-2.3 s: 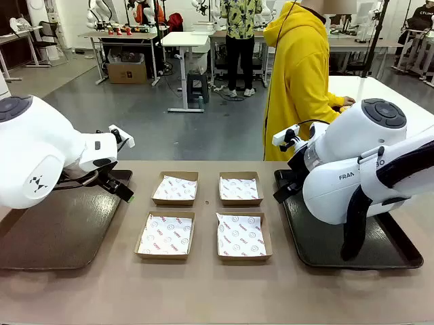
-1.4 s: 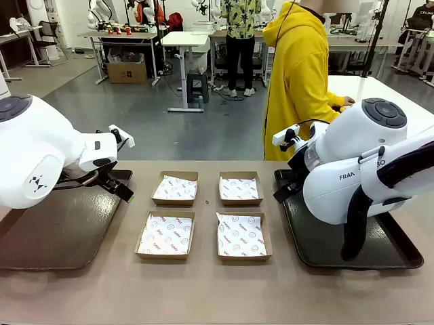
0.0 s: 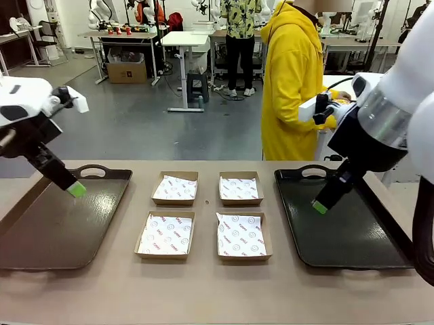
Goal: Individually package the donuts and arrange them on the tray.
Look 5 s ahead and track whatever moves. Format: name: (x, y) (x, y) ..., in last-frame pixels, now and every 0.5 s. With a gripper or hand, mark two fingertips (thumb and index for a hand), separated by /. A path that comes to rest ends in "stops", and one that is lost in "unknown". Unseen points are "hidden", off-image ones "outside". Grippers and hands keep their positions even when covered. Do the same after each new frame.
chocolate donut with white drizzle and sprinkles: hidden (332, 112) (300, 112) (246, 111) (212, 112) (206, 121) (200, 130) (197, 131) (196, 131) (194, 131) (199, 129)
dark chocolate donut with golden sprinkles: hidden hidden (302, 111) (272, 112) (241, 116) (238, 124) (236, 132) (234, 134) (232, 133) (230, 133) (234, 131)
red glazed donut: hidden (312, 106) (286, 105) (244, 104) (217, 105) (212, 112) (206, 119) (203, 120) (200, 119) (198, 119) (202, 118)
yellow glazed donut: (343, 104) (334, 104) (307, 105) (266, 105) (242, 108) (239, 115) (236, 121) (233, 122) (230, 121) (228, 121) (232, 119)
small black serving tray: (351, 110) (335, 112) (303, 113) (256, 112) (225, 115) (221, 123) (216, 131) (214, 132) (212, 132) (211, 131) (214, 130)
hand on the left: outside (316, 117)/(312, 123) (273, 111)/(267, 116) (223, 107)/(217, 110) (190, 107)/(184, 110) (181, 115)/(174, 118) (171, 124)/(165, 127) (168, 125)/(161, 129) (165, 126)/(159, 130) (163, 126)/(156, 131) (168, 124)/(162, 129)
hand on the right: (347, 100)/(351, 100) outside (312, 108)/(319, 109) (288, 111)/(295, 113) (263, 117)/(271, 119) (263, 124)/(271, 127) (262, 131)/(271, 134) (260, 132)/(268, 134) (258, 130)/(265, 133) (255, 129)/(262, 132) (259, 128)/(266, 130)
robot's left gripper: (81, 194)/(63, 175) (90, 194)/(71, 176) (69, 156)/(64, 170) (27, 157)/(32, 187) (6, 168)/(10, 199) outside stops
robot's right gripper: (343, 183)/(319, 208) (338, 184)/(313, 207) (341, 163)/(325, 152) (401, 174)/(414, 139) (427, 225)/outside stops

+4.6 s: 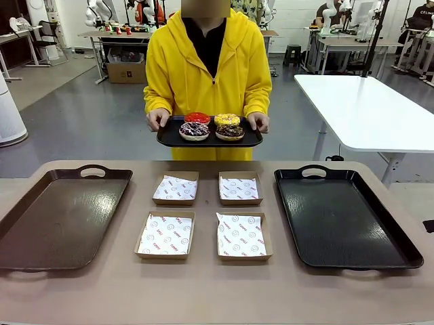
chocolate donut with white drizzle and sprinkles: (194, 131) (200, 129) (203, 126) stops
dark chocolate donut with golden sprinkles: (230, 133) (235, 131) (237, 128) stops
red glazed donut: (197, 119) (204, 117) (206, 116) stops
yellow glazed donut: (227, 121) (233, 119) (235, 117) stops
small black serving tray: (210, 131) (216, 129) (218, 127) stops
hand on the left: (162, 126)/(156, 131) (169, 124)/(163, 128) (172, 123)/(167, 126) stops
robot's left gripper: outside outside outside outside (43, 145)/(21, 170) (111, 186)/(76, 196) (139, 214)/(105, 215) (157, 217)/(124, 216) (155, 217)/(122, 216) (155, 217)/(123, 216) (155, 222)/(122, 222)

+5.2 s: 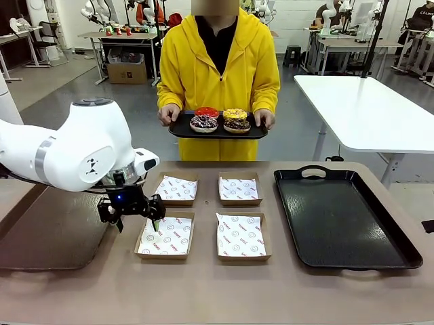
paper-lined cardboard box: (165, 235) (165, 235) (165, 234) (167, 231) (165, 200) (160, 155) (164, 145) stops
chocolate donut with white drizzle and sprinkles: (203, 124) (203, 124) (202, 124) (201, 124) (202, 122) (203, 121) (205, 121) (202, 114) (196, 103) (179, 123) (169, 142)
hand on the left: (174, 121)/(167, 125) (173, 121)/(167, 125) (172, 121)/(167, 125) (171, 121)/(166, 125) (171, 118)/(165, 122) (180, 109)/(174, 115) (205, 111)/(198, 118) (214, 110)/(207, 117) (210, 102)/(203, 105) (196, 116)/(184, 118) (190, 131)/(178, 136)
robot's left gripper: (156, 228)/(123, 230) (149, 232)/(140, 232) (150, 232)/(142, 232) (147, 228)/(147, 228) (144, 196)/(144, 196) (136, 145)/(136, 145) (145, 141)/(144, 141) stops

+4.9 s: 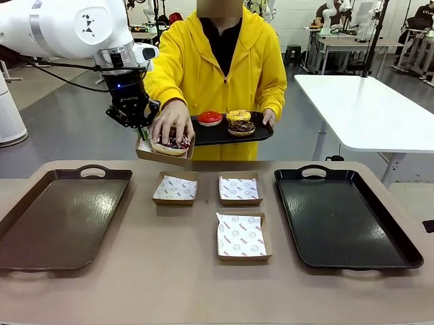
paper-lined cardboard box: (165, 145) (165, 146) (165, 146) (158, 142) (136, 147) (110, 155) (85, 162) (80, 165) (72, 181) (63, 201) (66, 210)
chocolate donut with white drizzle and sprinkles: (170, 142) (166, 145) (166, 145) (160, 142) (140, 148) (116, 155) (92, 163) (87, 166) (79, 182) (71, 204) (74, 212)
dark chocolate donut with golden sprinkles: (241, 128) (239, 127) (233, 127) (227, 130) (229, 129) (233, 127) (237, 126) (239, 125) stops
red glazed donut: (210, 118) (207, 117) (201, 117) (196, 118) (198, 117) (201, 116) (205, 115) (207, 114) stops
yellow glazed donut: (238, 116) (236, 116) (230, 118) (224, 119) (226, 118) (230, 117) (234, 115) (236, 115) stops
small black serving tray: (224, 129) (222, 127) (215, 128) (210, 129) (211, 128) (215, 126) (218, 125) (220, 124) stops
hand on the left: (191, 137)/(179, 143) (184, 106)/(172, 110) (166, 123)/(161, 126) (161, 123)/(154, 125) (163, 122)/(157, 125) (167, 121)/(161, 125) (171, 120)/(166, 125) (173, 119)/(169, 124) stops
hand on the right: (264, 124)/(271, 127) (262, 123)/(269, 127) (256, 126)/(262, 129) (251, 128)/(257, 131) (253, 127)/(259, 130) (256, 125)/(263, 129) (260, 124)/(266, 127) (262, 123)/(269, 127) stops
robot's left gripper: (145, 139)/(144, 139) (145, 139)/(144, 139) (145, 139)/(144, 139) (140, 136)/(140, 136) (88, 125)/(88, 125) (58, 145)/(58, 145) (62, 157)/(61, 157) (60, 156)/(60, 156) (55, 172)/(55, 172) (45, 195)/(45, 195) (48, 203)/(48, 203)
robot's right gripper: (427, 228)/outside (427, 228)/outside (427, 228)/outside (425, 226)/(433, 197) (390, 199)/(377, 174) (326, 206)/(299, 191) (311, 216)/(284, 203) (313, 214)/(286, 201) (299, 224)/(268, 216) (285, 238)/(251, 236) (282, 243)/(248, 240)

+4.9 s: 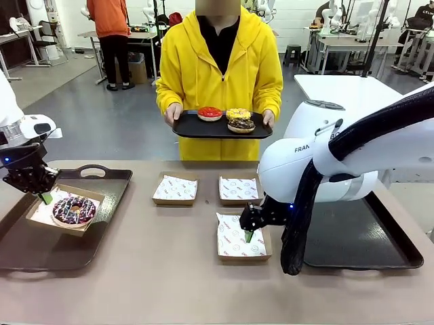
paper-lined cardboard box: (66, 210) (66, 210) (68, 211) (69, 218) (70, 225) (70, 228) stops
paper-lined cardboard box: (243, 236) (243, 236) (243, 236) (243, 236) (243, 236) (243, 236) (242, 236) (242, 235) (241, 219) (241, 194) (236, 170)
chocolate donut with white drizzle and sprinkles: (74, 212) (74, 212) (76, 213) (77, 220) (78, 227) (78, 230) stops
robot's left gripper: (48, 202)/(48, 202) (48, 203)/(48, 203) (51, 203)/(50, 203) (50, 211)/(50, 211) (52, 218)/(51, 218) (52, 222)/(51, 222) (64, 219)/(36, 220) (65, 218)/(34, 220) (62, 210)/(34, 217) (24, 170)/(10, 193) outside
robot's right gripper: (283, 243)/(249, 240) (282, 242)/(248, 239) (284, 241)/(250, 234) (286, 244)/(251, 237) (283, 236)/(249, 232) (270, 239)/(260, 238) (266, 238)/(265, 238) (266, 238)/(266, 238) (264, 231)/(264, 231) (270, 193)/(269, 193) (265, 163)/(265, 163)

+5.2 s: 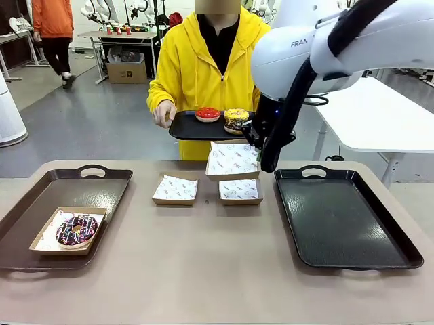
paper-lined cardboard box: (234, 160) (231, 158) (229, 158) (229, 158) (229, 158) (229, 159) (232, 160) (243, 162) (264, 168) (311, 189) (319, 207)
dark chocolate donut with golden sprinkles: (237, 127) (235, 127) (232, 125) (221, 120) (224, 145) (228, 157) (230, 159) (240, 162) (260, 169) (306, 191) (315, 209)
red glazed donut: (207, 114) (205, 115) hidden (206, 116) (208, 117) (208, 118) (204, 119) (196, 120) (190, 121) (193, 121) (201, 121)
yellow glazed donut: (236, 115) (235, 115) (234, 115) (234, 116) (235, 117) (234, 118) (232, 119) (225, 120) (219, 121) (222, 122) (231, 121)
small black serving tray: (219, 125) (218, 126) (217, 126) (218, 127) (220, 129) (220, 130) (217, 130) (208, 131) (201, 132) (204, 132) (214, 131)
hand on the left: (172, 119)/(166, 127) (241, 112)/(237, 118) (239, 116)/(236, 126) (236, 112)/(233, 121) (234, 129)/(232, 147) (227, 139)/(223, 152) (160, 121)/(157, 128) (158, 125)/(153, 130) (156, 127)/(150, 131) (159, 128)/(153, 132) (167, 127)/(162, 131)
hand on the right: outside outside outside outside outside outside outside outside (245, 130)/(252, 133) (248, 130)/(256, 133) (258, 129)/(264, 132)
robot's left gripper: outside outside outside outside outside outside outside outside (7, 153)/(8, 175) (74, 139)/(62, 155) (117, 157)/(99, 167)
robot's right gripper: (260, 160)/(259, 160) (254, 156)/(253, 156) (252, 154)/(252, 154) (252, 154)/(252, 154) (252, 154)/(251, 154) (252, 154)/(252, 154) (252, 154)/(252, 154) (252, 154)/(252, 154) (293, 163)/(293, 163) (340, 185)/(339, 185) (346, 203)/(345, 203)

